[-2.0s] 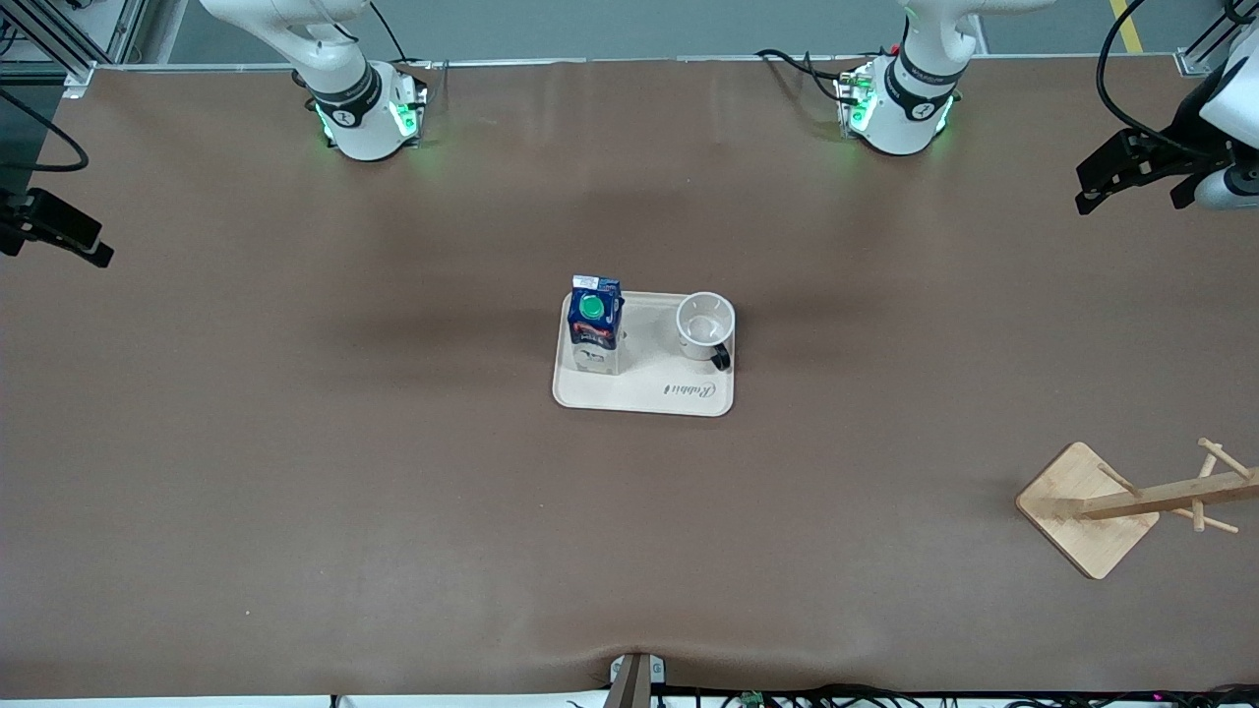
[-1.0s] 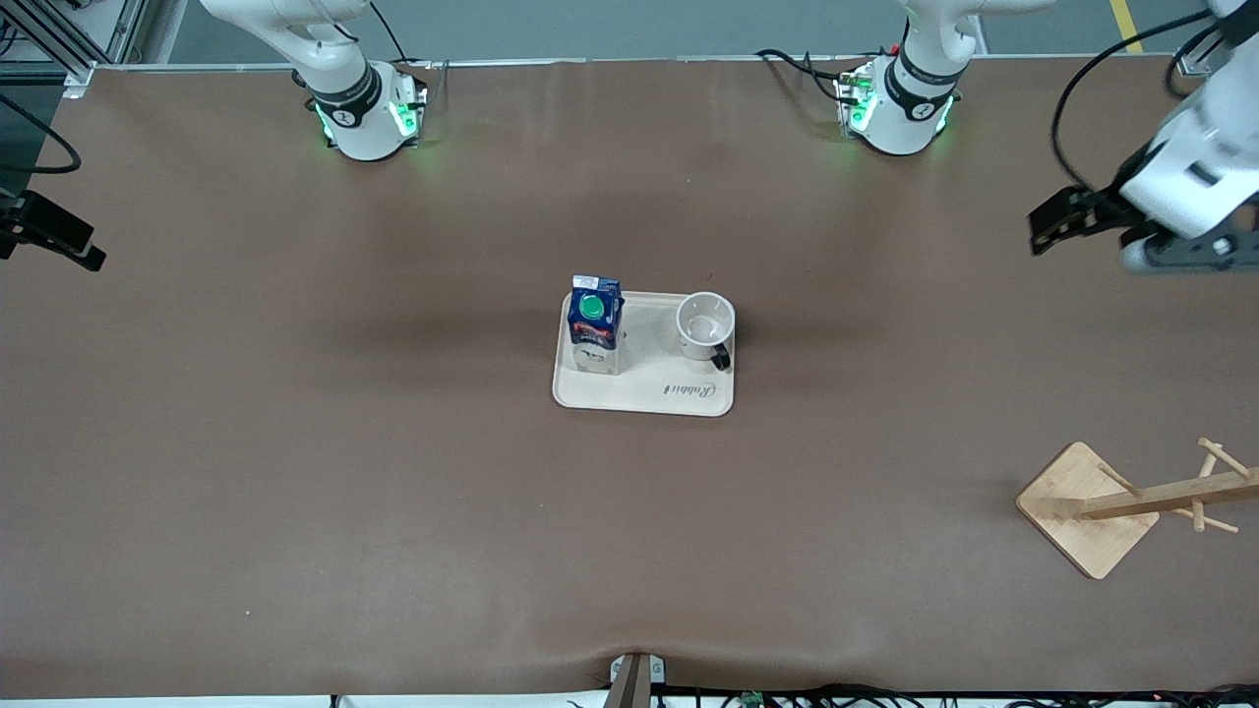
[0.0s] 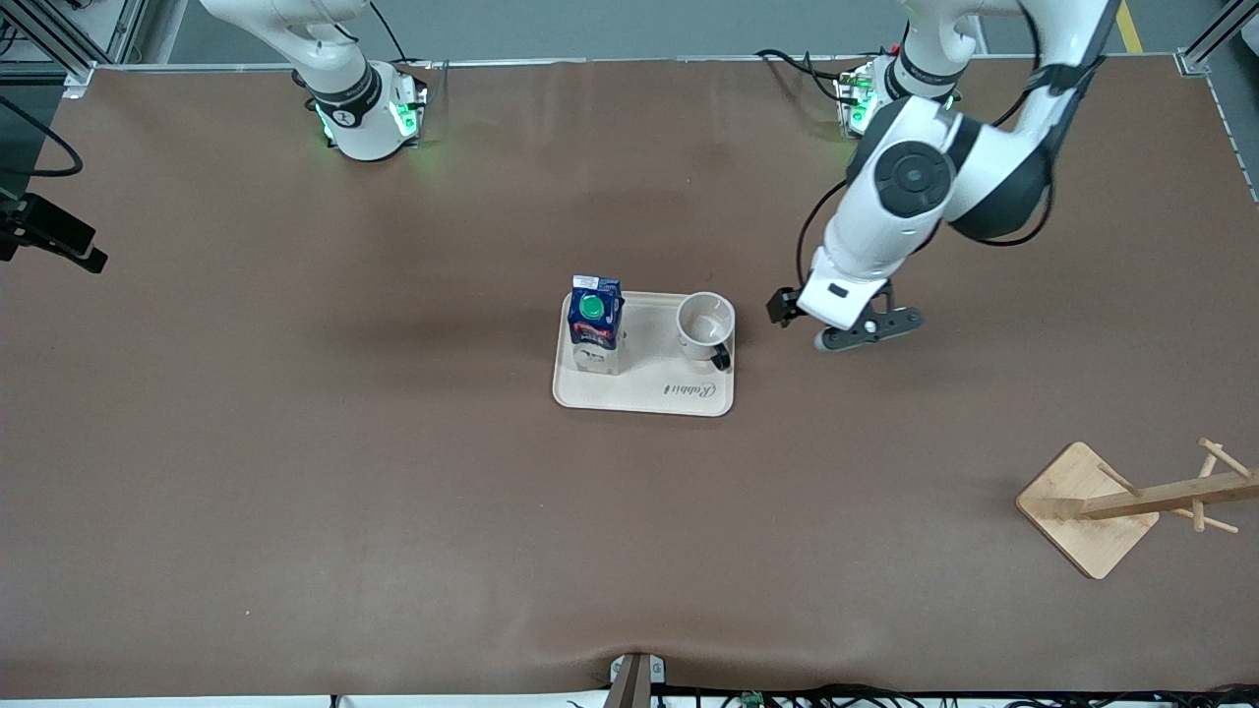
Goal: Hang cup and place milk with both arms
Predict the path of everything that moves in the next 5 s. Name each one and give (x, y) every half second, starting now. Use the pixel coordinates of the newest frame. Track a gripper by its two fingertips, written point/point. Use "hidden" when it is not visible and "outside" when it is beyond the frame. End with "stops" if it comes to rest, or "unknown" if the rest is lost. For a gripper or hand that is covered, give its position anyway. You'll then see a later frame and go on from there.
white smiley mug: (704, 326) (704, 326) (704, 326) (720, 337) (749, 355) (777, 372) (917, 410) (1048, 427) (1093, 412) (1138, 398) (1175, 387)
robot's left gripper: (783, 319)/(839, 305) (725, 310)/(770, 293) (713, 310)/(746, 297) (713, 311)/(725, 305) (711, 326)/(714, 325) (776, 352)/(779, 350) (938, 398)/(941, 397) (1073, 414)/(1076, 413) (1122, 394)/(1125, 393) (1166, 378)/(1170, 377) (1195, 376)/(1198, 375)
robot's right gripper: (15, 253)/(99, 265) (15, 253)/(99, 265) (15, 254)/(99, 265) (15, 254)/(99, 265) (20, 258)/(103, 269) (22, 259)/(104, 270) (46, 272)/(127, 282) (59, 274)/(141, 282) (75, 281)/(156, 288) (170, 329)/(244, 330) (282, 309)/(352, 313)

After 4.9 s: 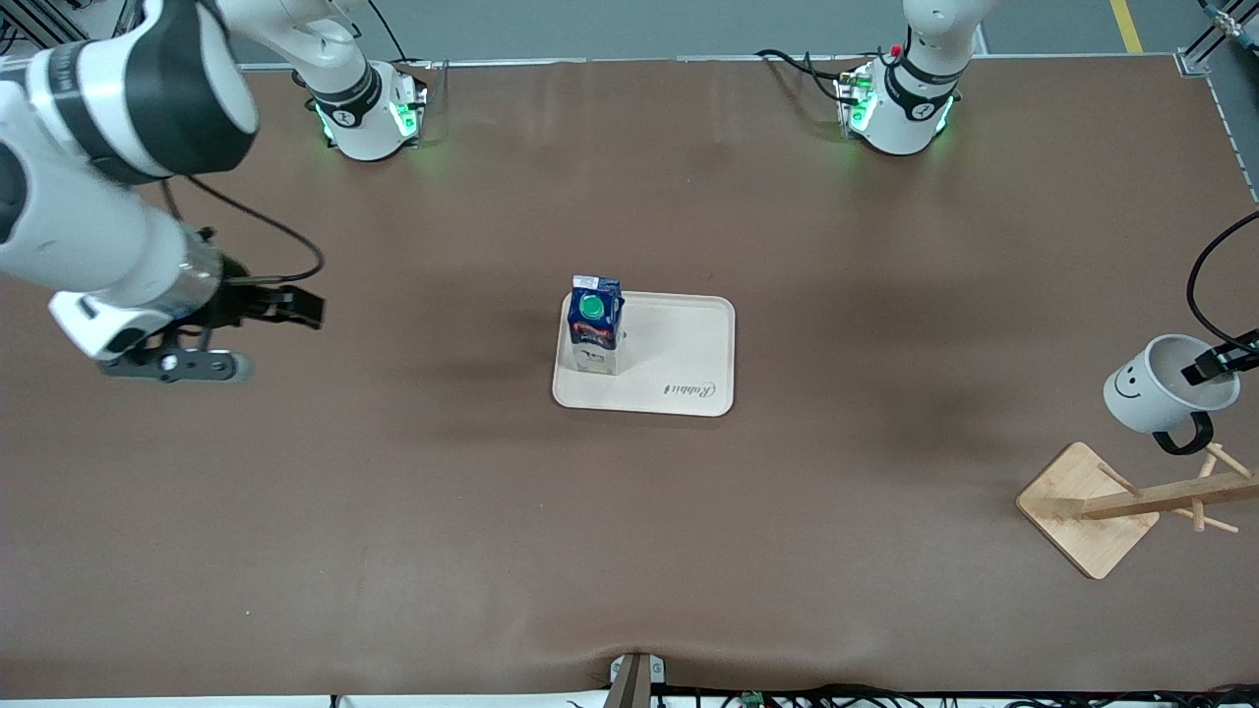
white smiley mug: (1170, 387) (1186, 386) (1189, 397) (1192, 417) (1176, 484) (1175, 471) (1176, 467) (1180, 453) (1177, 464) stops
blue and white milk carton: (596, 324) (596, 324) (596, 324) (596, 324) (596, 324) (589, 325) (542, 328) (405, 339) (293, 350) (273, 350) (268, 348)
robot's left gripper: (1190, 377)/(1193, 376) (1208, 374)/(1211, 373) (1206, 388)/(1209, 387) (1217, 397)/(1220, 396) (1204, 411)/(1242, 400) (1167, 365)/(1236, 351) (1146, 315)/(1229, 304) (1111, 272)/(1201, 265) (1085, 235)/(1173, 228) (1086, 222)/(1173, 215) (1087, 222)/(1174, 215)
robot's right gripper: (243, 318)/(315, 320) (382, 291)/(449, 299) (500, 295)/(564, 304) (554, 300)/(614, 307) (563, 296)/(621, 302) (576, 298)/(615, 302) (528, 295)/(564, 304) (383, 309)/(420, 321) (229, 330)/(264, 338) (219, 337)/(249, 340) (219, 331)/(249, 334)

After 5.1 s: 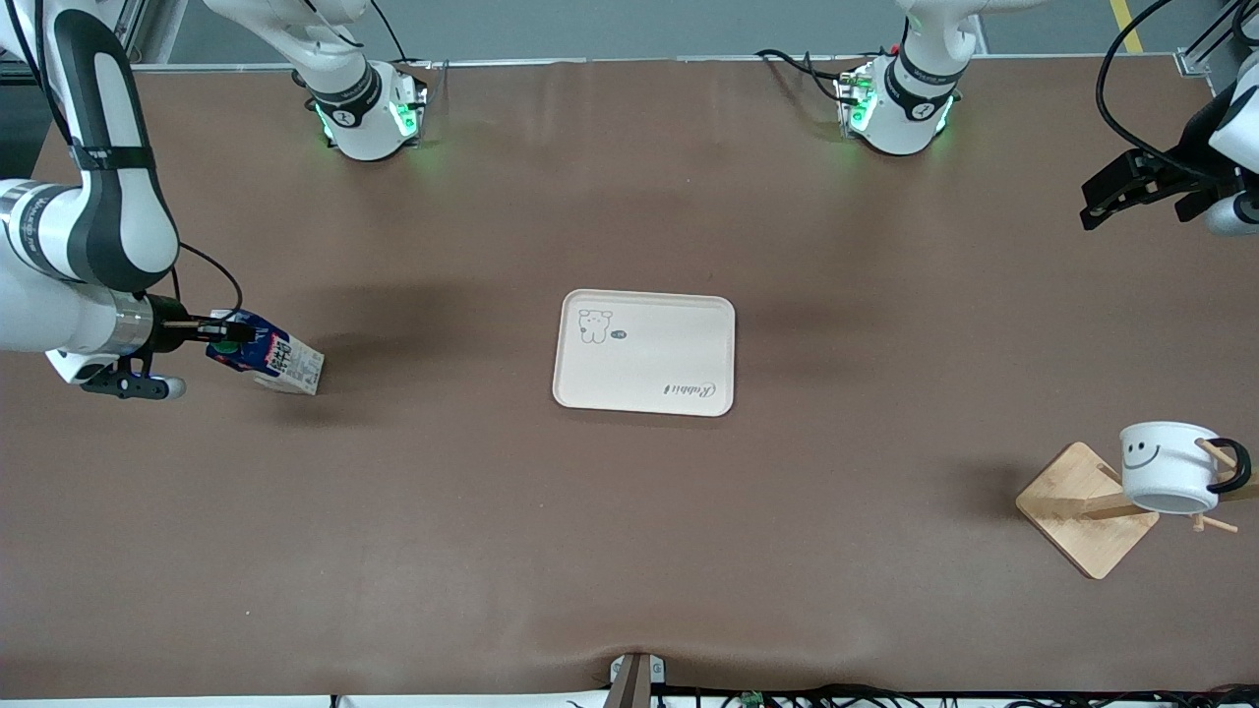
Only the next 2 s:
robot's right gripper: (219, 331)/(249, 334) (202, 326)/(252, 330) (140, 341)/(200, 345) (40, 351)/(126, 348) (47, 297)/(134, 292)

